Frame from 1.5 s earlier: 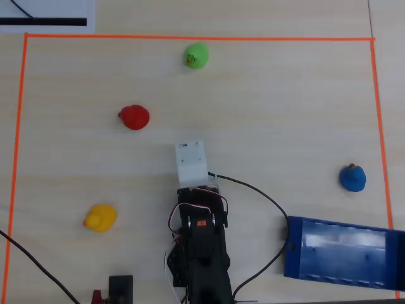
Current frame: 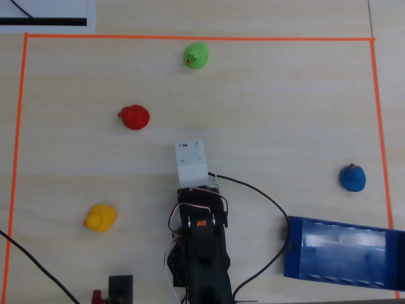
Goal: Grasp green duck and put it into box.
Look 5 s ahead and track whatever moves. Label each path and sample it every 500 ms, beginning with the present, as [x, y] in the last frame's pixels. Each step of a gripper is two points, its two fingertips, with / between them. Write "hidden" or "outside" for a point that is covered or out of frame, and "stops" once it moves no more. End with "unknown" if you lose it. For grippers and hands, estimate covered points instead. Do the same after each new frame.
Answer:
gripper: [197, 190]/[191, 191] [197, 190]/[191, 191] [197, 190]/[191, 191] [198, 185]/[193, 187] [205, 104]/[194, 105] [205, 54]/[188, 51] [204, 43]/[180, 39] [203, 53]/[179, 50] [211, 49]/[199, 47] [216, 49]/[213, 48] [309, 69]/[306, 67]

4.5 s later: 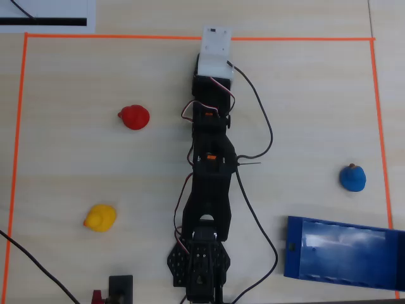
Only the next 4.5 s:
gripper: [216, 49]/[213, 48] [309, 69]/[306, 67] [371, 219]/[371, 216] [356, 256]/[356, 252] [351, 261]/[348, 246] [357, 198]/[356, 195] [213, 148]/[213, 148] [192, 187]/[192, 187] [193, 191]/[193, 191] [195, 191]/[195, 191]

